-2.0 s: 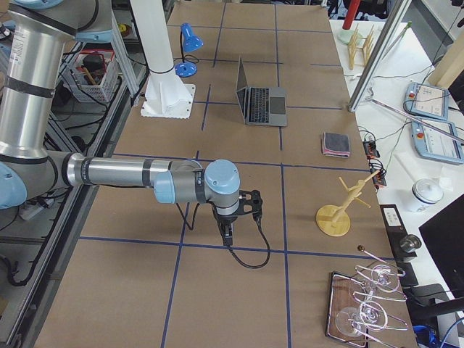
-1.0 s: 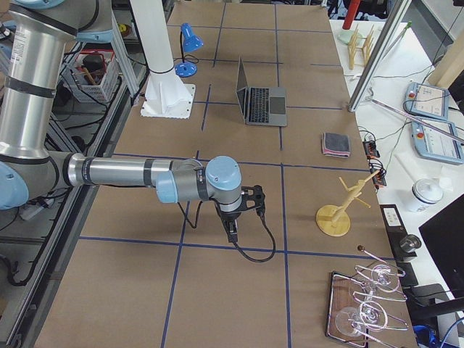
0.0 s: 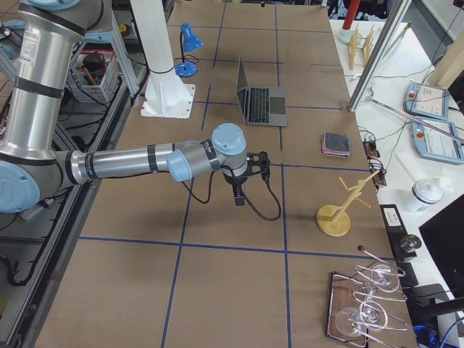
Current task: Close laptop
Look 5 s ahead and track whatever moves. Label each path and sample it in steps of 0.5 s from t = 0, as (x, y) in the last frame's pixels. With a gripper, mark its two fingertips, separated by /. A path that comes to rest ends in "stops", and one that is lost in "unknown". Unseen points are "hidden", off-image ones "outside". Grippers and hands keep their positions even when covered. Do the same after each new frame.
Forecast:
robot's left gripper: (267, 6)/(263, 12) (262, 23)/(258, 28) (255, 35)/(252, 37) (247, 43)/(245, 44) (237, 54)/(235, 54) (232, 63)/(229, 63) (229, 70)/(229, 69) (229, 70)/(229, 70) (230, 69)/(230, 69) (234, 69)/(234, 69) (239, 67)/(239, 66)
robot's right gripper: (238, 178)/(241, 201) (239, 153)/(240, 174) (230, 133)/(232, 153) (221, 116)/(221, 135) (213, 104)/(213, 122) (214, 92)/(214, 105) (219, 92)/(219, 93) (223, 92)/(223, 92) (229, 93)/(229, 93) (234, 93)/(234, 94) (237, 94)/(237, 94)

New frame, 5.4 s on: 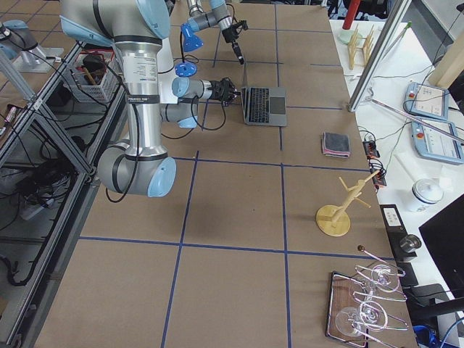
robot's left gripper: (243, 66)/(243, 66) (246, 66)/(246, 66) (252, 69)/(252, 69) (257, 70)/(257, 70) (263, 74)/(263, 74) (269, 78)/(269, 78) (271, 83)/(271, 83) (272, 90)/(272, 90) (271, 87)/(273, 89) (265, 74)/(267, 81) (259, 52)/(258, 61)
robot's right gripper: (240, 94)/(240, 94) (247, 91)/(247, 91) (254, 94)/(254, 94) (262, 98)/(262, 98) (266, 101)/(266, 101) (268, 106)/(268, 106) (269, 111)/(269, 111) (269, 117)/(269, 117) (268, 116)/(267, 122) (265, 111)/(262, 125) (261, 127)/(261, 142)

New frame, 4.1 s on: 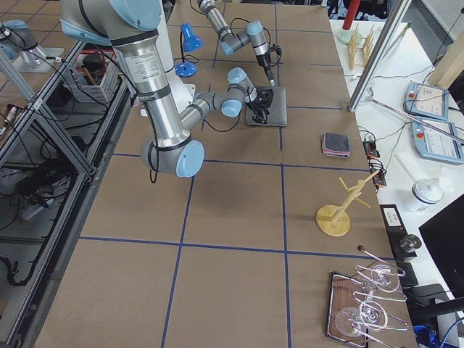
robot's left gripper: (270, 86)/(272, 88) (264, 70)/(265, 77) (259, 47)/(257, 56) (263, 20)/(258, 28) outside/(258, 4) outside outside/(247, 0) stops
robot's right gripper: (268, 115)/(265, 123) (264, 113)/(262, 127) (260, 132)/(261, 148) (256, 165)/(261, 183) (243, 200)/(251, 221) (225, 216)/(228, 241) stops

